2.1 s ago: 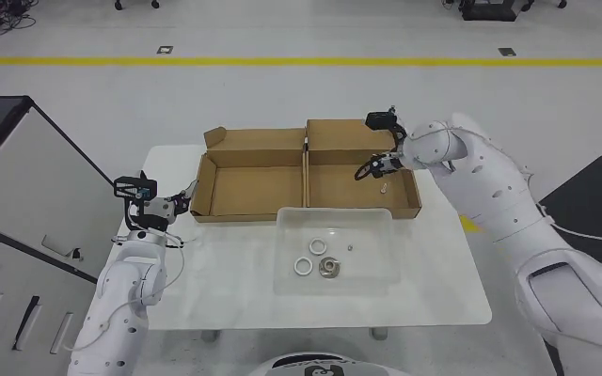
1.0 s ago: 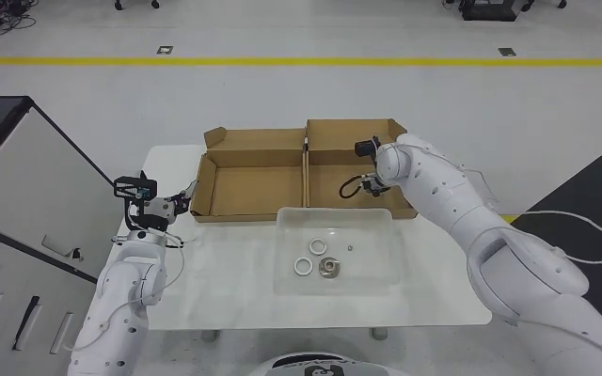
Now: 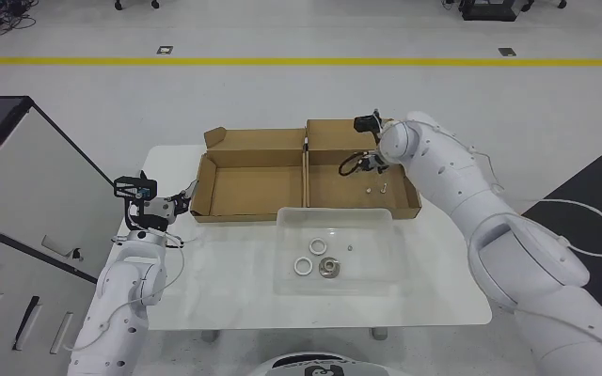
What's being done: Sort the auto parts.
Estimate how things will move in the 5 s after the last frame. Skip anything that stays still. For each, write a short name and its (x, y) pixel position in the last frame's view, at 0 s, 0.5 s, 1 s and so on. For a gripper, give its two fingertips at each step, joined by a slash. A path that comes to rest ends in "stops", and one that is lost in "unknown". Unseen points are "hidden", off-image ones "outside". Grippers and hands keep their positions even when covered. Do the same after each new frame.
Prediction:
small silver bolt: (350, 247) (350, 247) (350, 247) (350, 247) hidden hidden hidden hidden hidden (344, 241) (343, 235)
robot's right gripper: (353, 170)/(383, 166) (344, 174)/(384, 156) (336, 233)/(369, 196) (335, 240)/(365, 198) (345, 263)/(359, 213) (346, 266)/(356, 228) (343, 259)/(352, 235) (347, 256)/(355, 236) (348, 252)/(354, 239) (352, 244)/(352, 244) (345, 233)/(345, 232)

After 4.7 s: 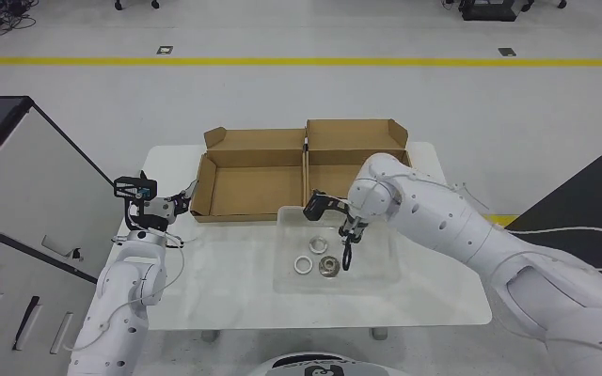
small silver bolt: (344, 241) (342, 231) (344, 239) (341, 227) (380, 194) (444, 171) (463, 169) (488, 172) (463, 172) (501, 159) (476, 161)
robot's right gripper: (348, 240)/(349, 240) (346, 228)/(346, 228) (347, 235)/(347, 235) (342, 226)/(342, 225) (373, 194)/(373, 194) (437, 173)/(436, 174) (458, 178)/(456, 178) (458, 177)/(456, 177) (438, 183)/(436, 183) (477, 162)/(476, 163) (453, 168)/(451, 168)

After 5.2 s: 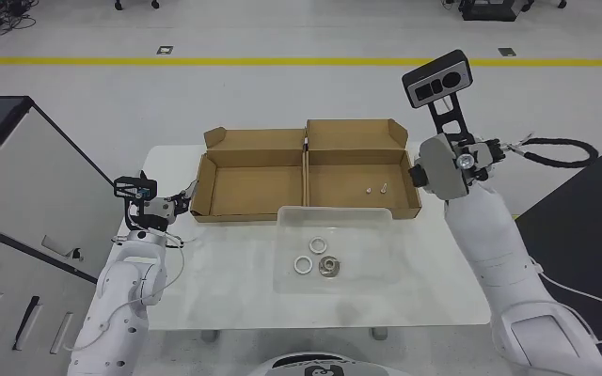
small silver bolt: (466, 162) (433, 142) (412, 136) (403, 140) hidden hidden hidden hidden hidden hidden hidden
robot's right gripper: (453, 168)/(451, 168) (427, 151)/(425, 152) (397, 134)/(397, 134) (407, 142)/(408, 142) (399, 156)/(399, 156) (383, 176)/(383, 176) (374, 182)/(374, 182) (373, 182)/(374, 182) (375, 180)/(375, 180) (374, 184)/(374, 184) (368, 184)/(376, 184)

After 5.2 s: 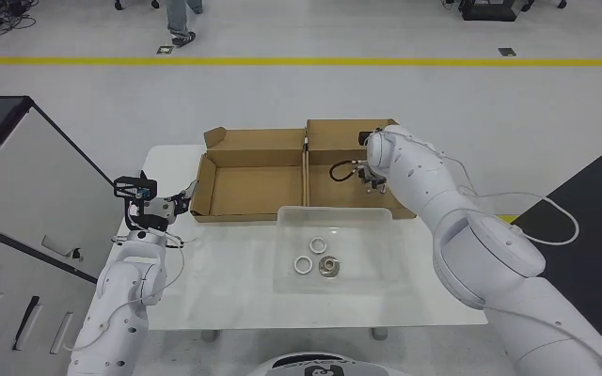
robot's left gripper: (138, 175)/(199, 183) (138, 175)/(199, 183) (138, 175)/(199, 183) (138, 175)/(199, 183) (138, 175)/(199, 183) (138, 175)/(199, 183) (159, 157)/(219, 177) (254, 156)/(289, 206) (305, 183)/(319, 241) (318, 200)/(322, 257) (319, 200)/(323, 258)
robot's right gripper: (366, 182)/(376, 182) (355, 170)/(376, 171) (332, 156)/(374, 158) (347, 161)/(379, 164) (400, 179)/(404, 186) (413, 186)/(402, 193) stops

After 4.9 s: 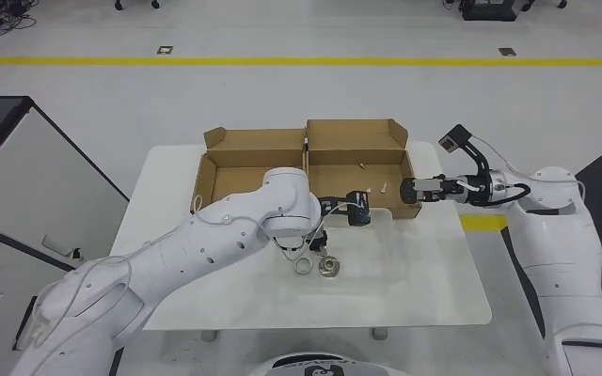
silver metal ring: hidden hidden hidden (318, 245) (318, 245) (318, 245) (319, 245) (324, 242) (330, 239) (333, 237) (346, 226)
robot's left gripper: (318, 200)/(323, 257) (326, 218)/(327, 274) (322, 227)/(323, 264) (315, 229)/(317, 254) (313, 227)/(315, 249) (314, 229)/(316, 249) (314, 228)/(317, 248) (315, 232)/(317, 248) (324, 235)/(324, 236) (332, 226)/(332, 227) (337, 224)/(337, 225)

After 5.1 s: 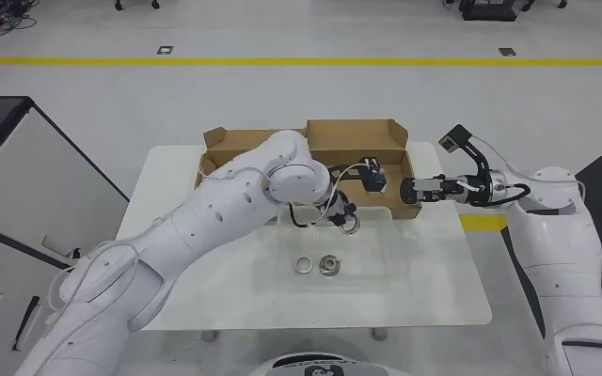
silver metal ring: (349, 224) (328, 203) (309, 182) (288, 166) (278, 165) (219, 135) (225, 131) (243, 138) (226, 133) (233, 135) (215, 128)
robot's left gripper: (346, 217)/(347, 217) (326, 203)/(326, 203) (318, 170)/(318, 170) (299, 153)/(298, 154) (301, 157)/(300, 158) (240, 113)/(238, 114) (249, 116)/(248, 117) (244, 114)/(243, 115) (252, 119)/(250, 120) (260, 121)/(258, 122) (244, 113)/(242, 114)

